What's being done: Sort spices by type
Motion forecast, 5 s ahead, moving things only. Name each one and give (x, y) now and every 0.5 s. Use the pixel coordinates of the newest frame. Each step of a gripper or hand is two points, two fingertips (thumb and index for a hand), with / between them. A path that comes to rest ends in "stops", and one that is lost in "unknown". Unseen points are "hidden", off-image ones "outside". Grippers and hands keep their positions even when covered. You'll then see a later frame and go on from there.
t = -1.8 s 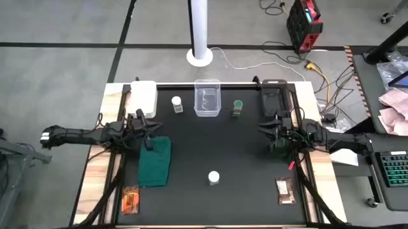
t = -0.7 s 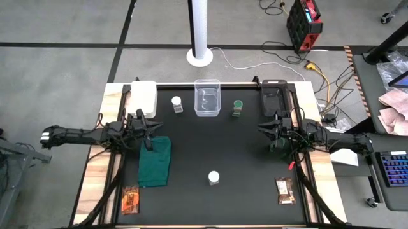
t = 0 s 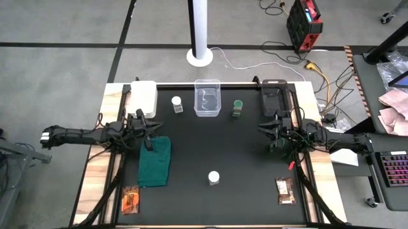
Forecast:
right gripper: (258, 125)/(257, 130) (258, 125)/(257, 130) (258, 125)/(257, 130) (258, 125)/(257, 130) (258, 125)/(257, 130) (258, 125)/(257, 130) (258, 127)/(258, 132) (254, 119)/(254, 123) (246, 115)/(245, 119) (246, 106)/(244, 111) (244, 99)/(242, 109)

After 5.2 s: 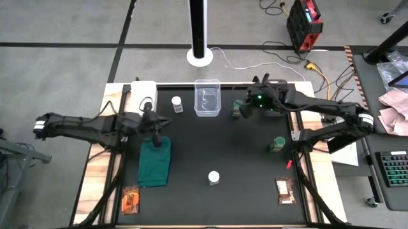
green-lidded spice jar: (237, 108) (237, 108) (237, 108) (237, 108) (237, 108) (237, 108) (238, 108) hidden hidden hidden (208, 100)
right gripper: (243, 97)/(241, 111) (240, 97)/(237, 115) (238, 97)/(238, 114) (236, 98)/(239, 113) (236, 100)/(240, 113) (236, 102)/(240, 112) (236, 102)/(240, 111) (234, 88)/(238, 97) (226, 90)/(230, 94) (216, 97)/(221, 96) (206, 104)/(212, 97)

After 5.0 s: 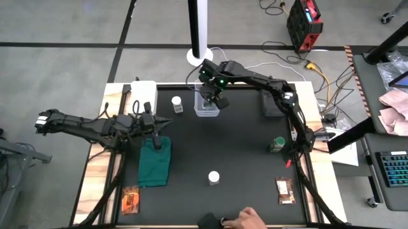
human hand: (233, 228)/(222, 223) (237, 228)/(226, 220) (237, 228)/(226, 218) (237, 227)/(225, 216) (238, 226)/(225, 212) (239, 227)/(227, 213) outside outside outside outside outside

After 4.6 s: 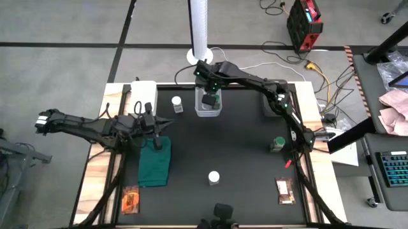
left gripper: (175, 120)/(175, 122) (175, 122)/(175, 124) (177, 125)/(177, 127) (180, 129)/(181, 131) (182, 134)/(184, 136) (182, 126)/(184, 133) (182, 112)/(183, 126) (178, 99)/(180, 118) (178, 95)/(176, 112) stops
right gripper: (210, 100)/(214, 88) (209, 103)/(213, 92) (213, 117)/(216, 106) (225, 126)/(227, 118) (236, 133)/(238, 129) stops

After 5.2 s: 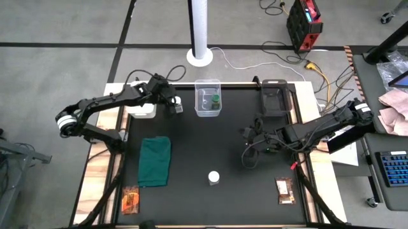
white-lidded spice jar: (177, 104) (177, 104) (177, 104) (177, 104) (177, 104) (179, 106) (193, 118) (207, 130) (213, 133) (220, 135) (224, 138)
left gripper: (178, 96)/(175, 112) (178, 97)/(175, 113) (179, 99)/(176, 114) (180, 100)/(177, 114) (179, 102)/(178, 112) (182, 102)/(178, 111) (195, 114)/(193, 123) (208, 126)/(208, 135) (215, 128)/(214, 138) (222, 131)/(220, 140) (223, 131)/(221, 142)
right gripper: (238, 132)/(241, 129) (238, 132)/(241, 129) (238, 132)/(241, 129) (238, 132)/(240, 129) (238, 132)/(240, 129) (238, 132)/(240, 129) (234, 138)/(236, 128) (230, 144)/(231, 128) (229, 144)/(231, 130) (228, 144)/(230, 132) (228, 146)/(230, 134)

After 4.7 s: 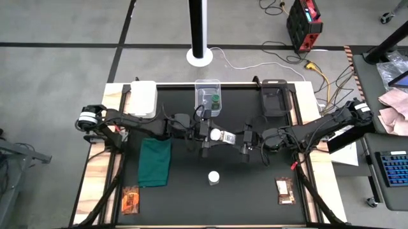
white-lidded spice jar: (223, 136) (225, 140) (227, 143) (228, 146) (229, 149) (225, 149) (220, 145) (220, 138) (214, 132) stops
left gripper: (224, 132)/(222, 141) (222, 131)/(220, 143) (220, 130)/(218, 145) (218, 129)/(216, 146) (226, 136)/(220, 154) (228, 139)/(221, 157) (228, 136)/(222, 153) (227, 133)/(224, 145) (219, 128)/(219, 139) stops
right gripper: (228, 144)/(230, 132) (228, 147)/(230, 135) (228, 149)/(229, 137) (228, 151)/(228, 140) (227, 153)/(228, 141) (224, 154)/(225, 141) (222, 154)/(223, 139) (224, 153)/(226, 133) (226, 147)/(229, 126) (222, 144)/(226, 123) (211, 138)/(217, 120)

